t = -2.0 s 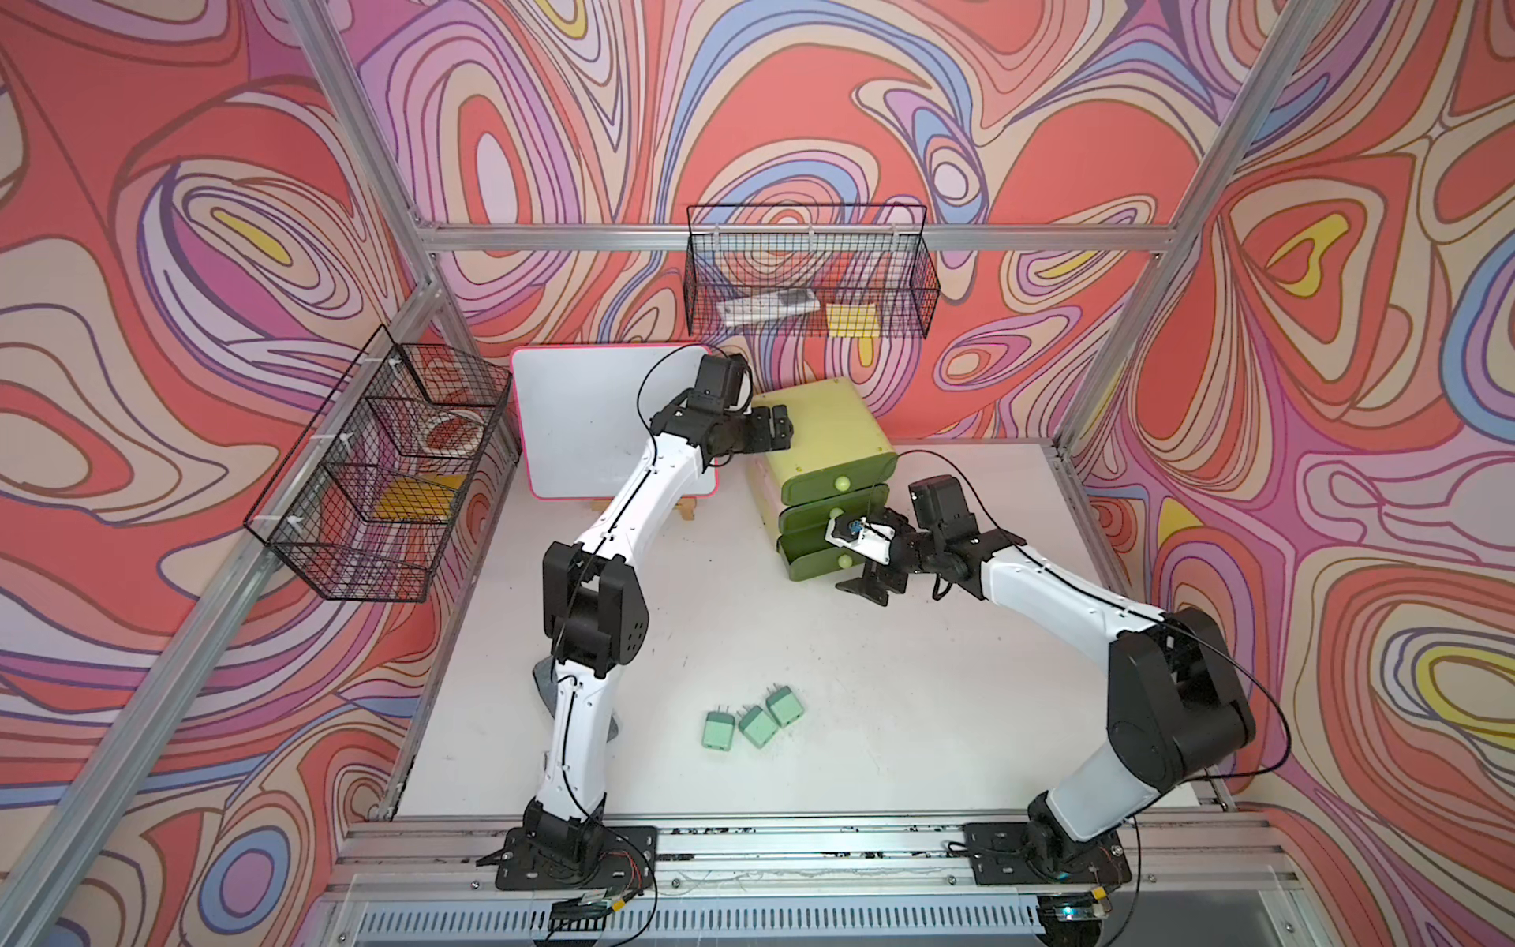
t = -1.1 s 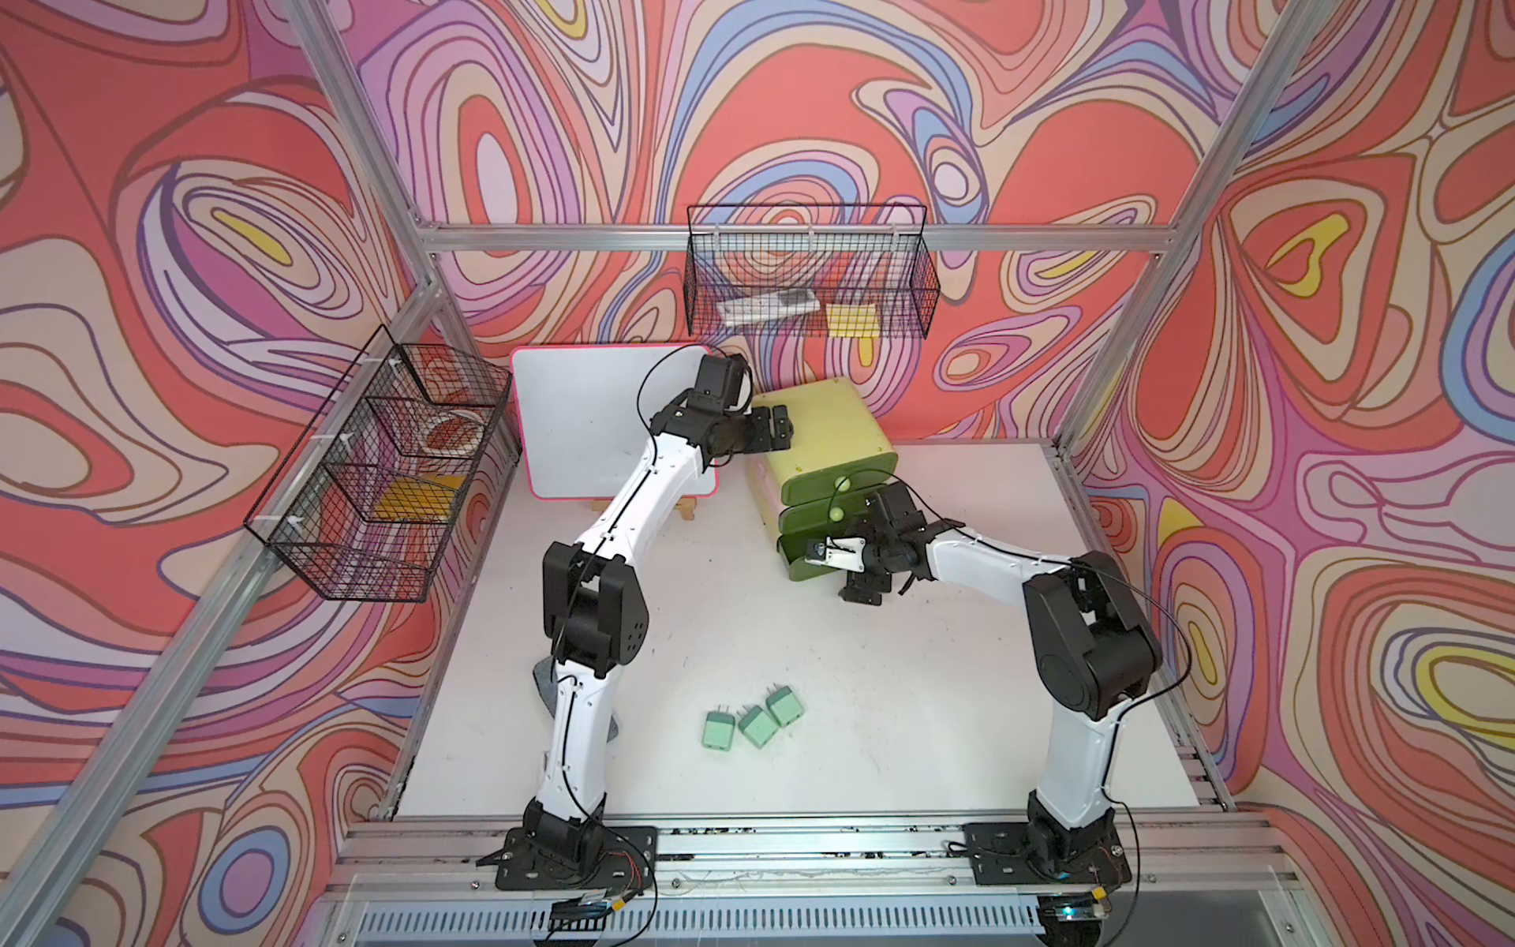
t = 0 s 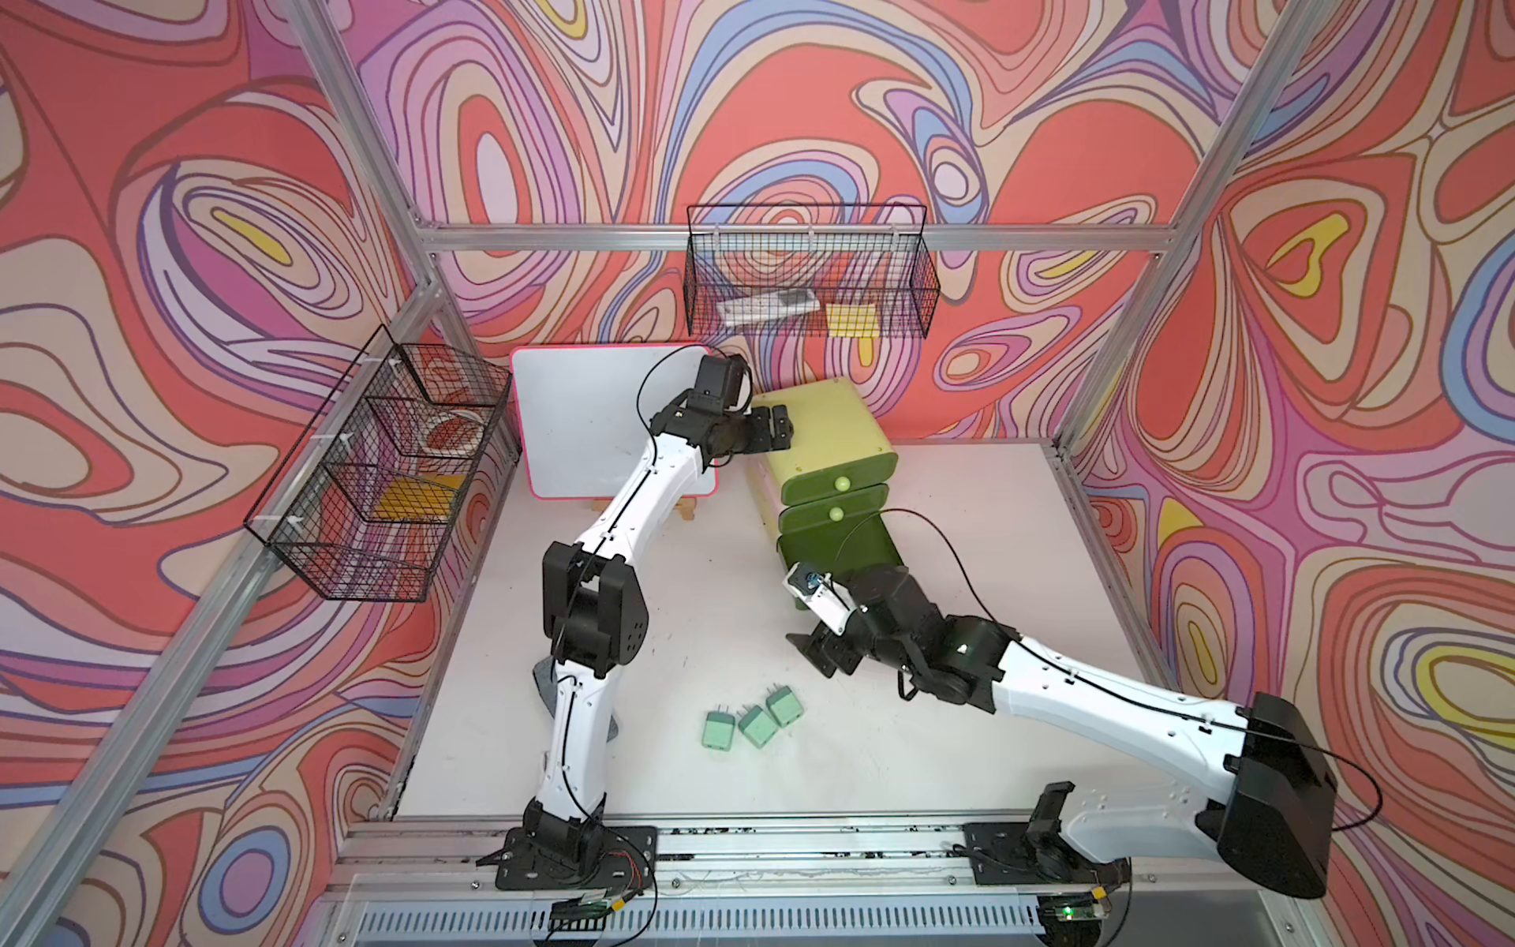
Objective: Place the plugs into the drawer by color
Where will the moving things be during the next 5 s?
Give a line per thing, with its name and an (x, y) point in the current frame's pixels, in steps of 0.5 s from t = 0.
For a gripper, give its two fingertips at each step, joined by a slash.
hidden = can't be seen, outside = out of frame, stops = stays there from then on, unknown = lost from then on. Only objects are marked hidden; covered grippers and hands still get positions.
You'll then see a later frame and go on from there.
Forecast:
mint green plug: (784, 703) (784, 703) hidden hidden hidden hidden hidden hidden hidden (817, 573) (817, 573)
right gripper: (788, 639)/(812, 620) (794, 718)/(780, 690) (786, 724)/(772, 698) (784, 727)/(770, 700) (795, 662)/(785, 637) (807, 587)/(802, 563) (809, 589)/(804, 566) (808, 592)/(802, 566) (793, 635)/(783, 606) (755, 750)/(736, 721) (765, 733)/(747, 707)

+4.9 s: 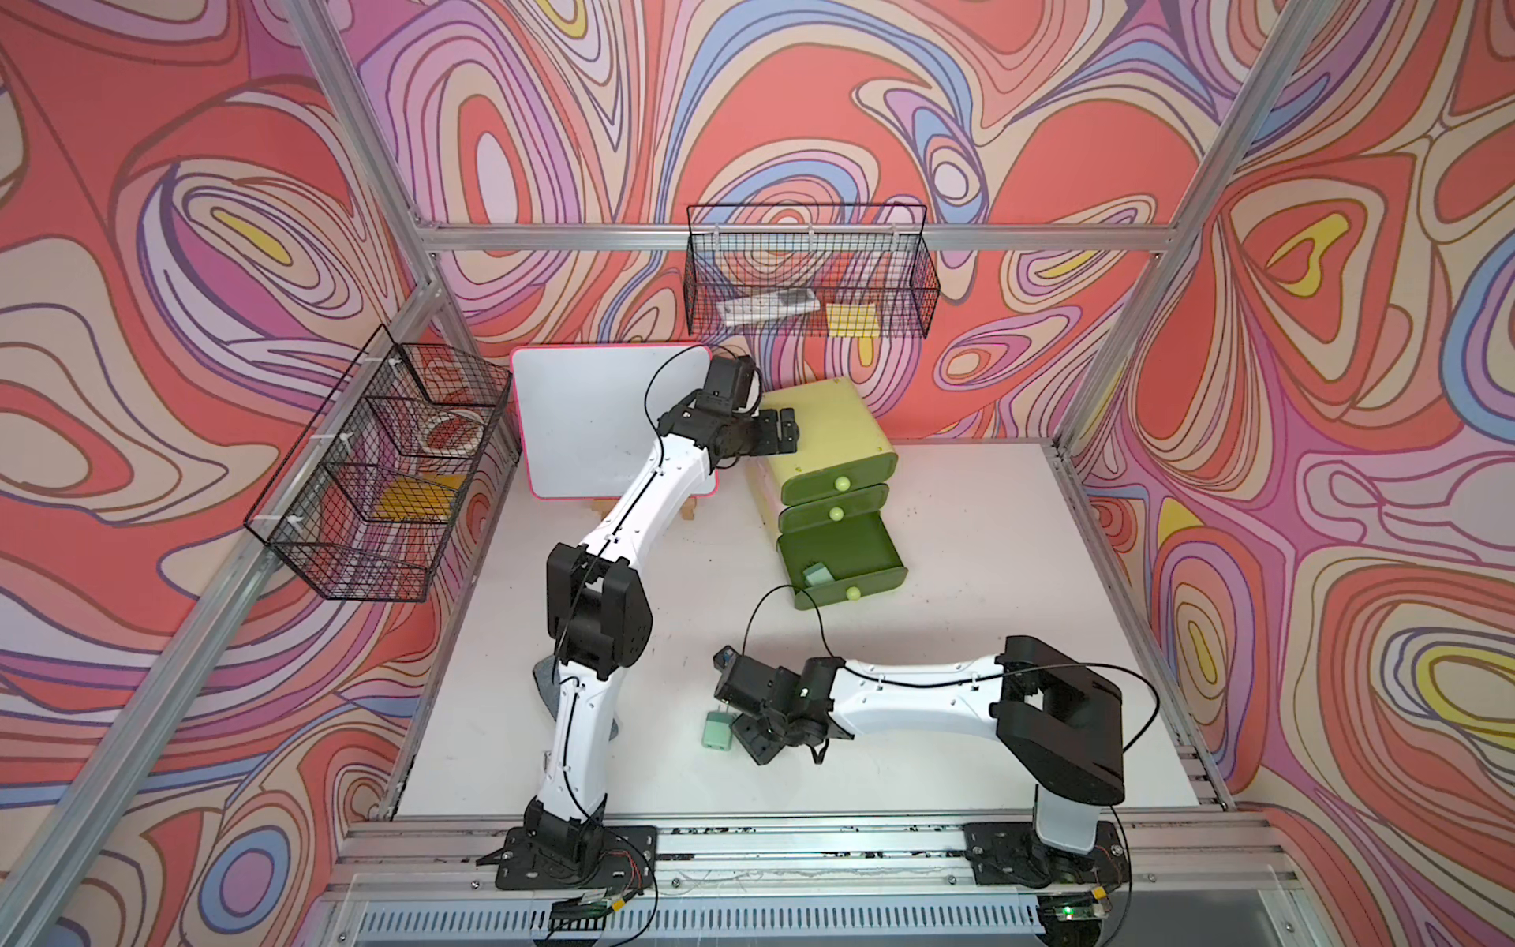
right gripper: (755, 755)/(736, 729) (792, 672)/(778, 647) (828, 590)/(820, 566) (836, 575)/(829, 553) (836, 577)/(827, 556) (824, 594)/(810, 572) (767, 688)/(744, 660) (726, 745)/(698, 717) (722, 758)/(695, 732) (734, 759)/(710, 733) (746, 760)/(724, 734)

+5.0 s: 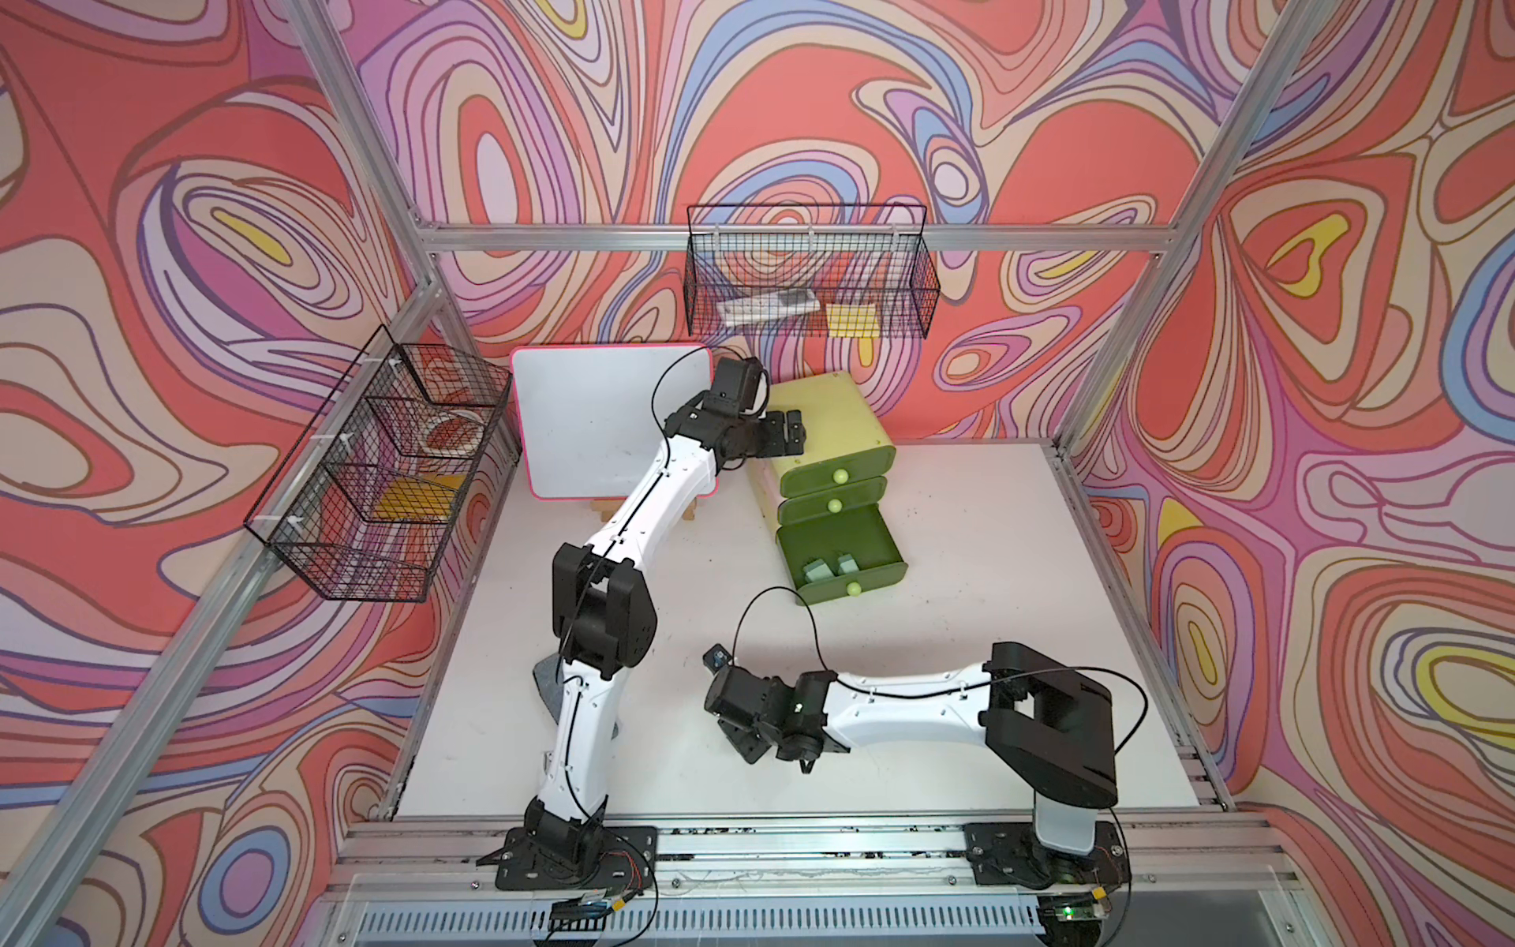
green drawer with knob: (840, 556) (840, 556) (840, 556) (840, 556) (840, 556) (840, 556) (840, 556) (838, 552) (836, 547) (831, 533) (827, 523)
right gripper: (746, 760)/(724, 734) (779, 719)/(762, 693) (876, 571)/(869, 547) (869, 571)/(862, 547) (869, 566)/(864, 540) (857, 594)/(852, 573) (845, 623)/(840, 606) (836, 618)/(832, 600) (826, 613)/(824, 594) (814, 596)/(815, 579) (808, 580)/(810, 565)

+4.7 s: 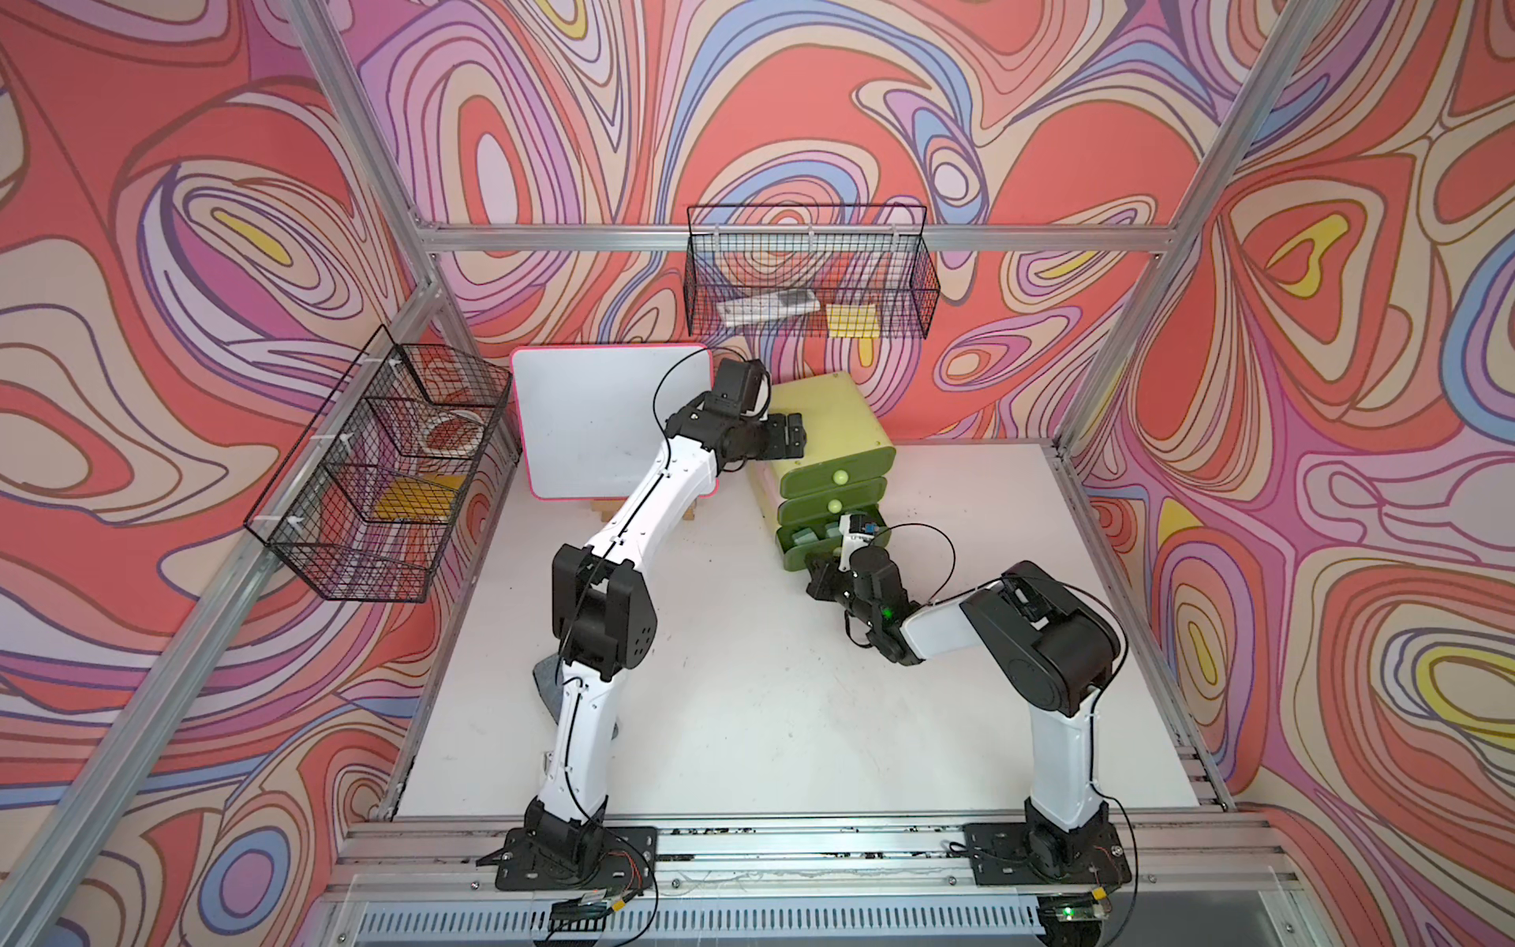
right gripper: (810, 590)/(812, 573) (807, 574)/(809, 559) (805, 559)/(805, 545) (844, 553)/(842, 539) (875, 539)/(870, 526) (877, 517)/(873, 505) (907, 461)/(902, 447) (890, 430)/(885, 420) (884, 445)/(879, 436) (885, 456)/(881, 447) (884, 463)/(880, 453)

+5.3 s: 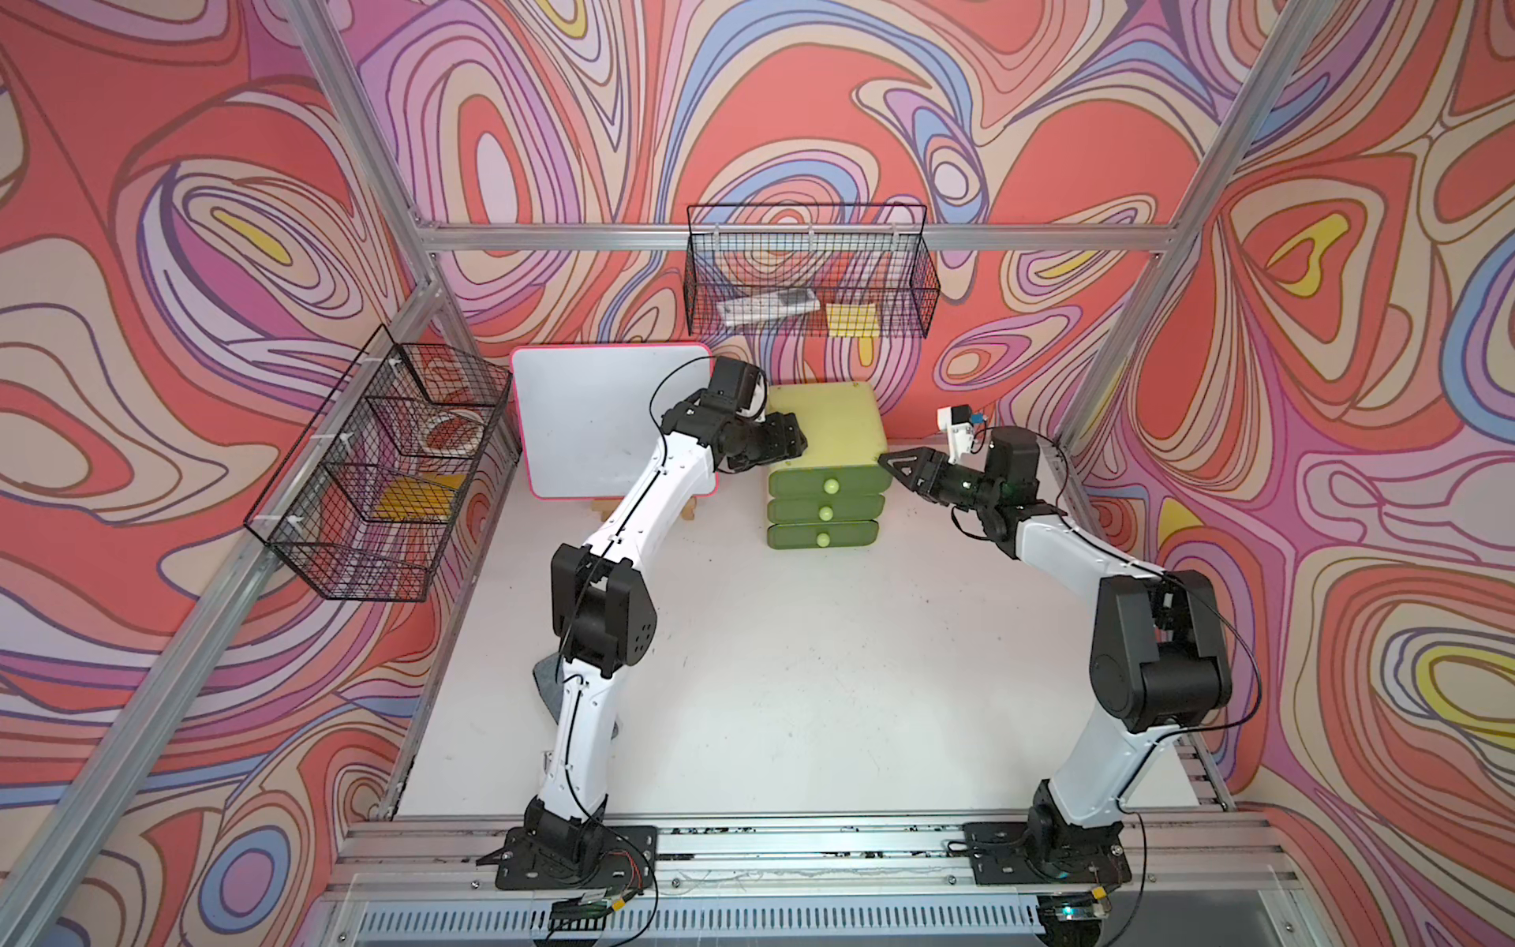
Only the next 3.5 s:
left gripper: (802, 452)/(793, 417) (800, 452)/(791, 417) (769, 516)/(765, 478) (737, 580)/(739, 540) (705, 644)/(713, 601) (685, 634)/(690, 592) (664, 625)/(667, 582) (644, 616)/(644, 573)
right gripper: (883, 464)/(878, 455) (881, 469)/(876, 459) (906, 514)/(905, 494) (931, 559)/(934, 529) (956, 604)/(963, 563) (954, 597)/(959, 557) (952, 590)/(956, 551) (949, 582)/(952, 545)

